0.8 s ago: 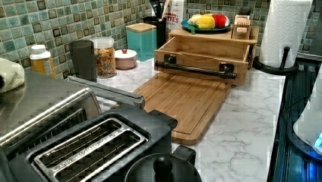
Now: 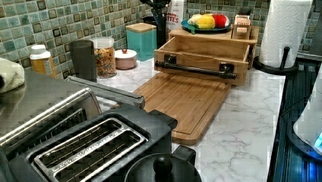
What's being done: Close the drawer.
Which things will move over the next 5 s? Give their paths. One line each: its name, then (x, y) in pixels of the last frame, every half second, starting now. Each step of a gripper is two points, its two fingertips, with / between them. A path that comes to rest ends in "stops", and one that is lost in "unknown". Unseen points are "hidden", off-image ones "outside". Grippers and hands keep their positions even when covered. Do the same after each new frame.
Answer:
wooden drawer with black handle: (202, 60) (202, 60) (202, 60) (202, 60) (202, 60) (202, 60) (202, 60) (206, 55) (210, 51) (211, 48) (211, 48)
black robot gripper: (160, 30)/(163, 28) (169, 41)/(171, 39) (166, 45)/(168, 43) (171, 59)/(173, 57) (175, 69)/(178, 68) (181, 79)/(184, 78) (192, 79)/(194, 78) (195, 73)/(197, 71) (200, 64)/(202, 63) (202, 59)/(205, 58) (202, 59)/(204, 57)

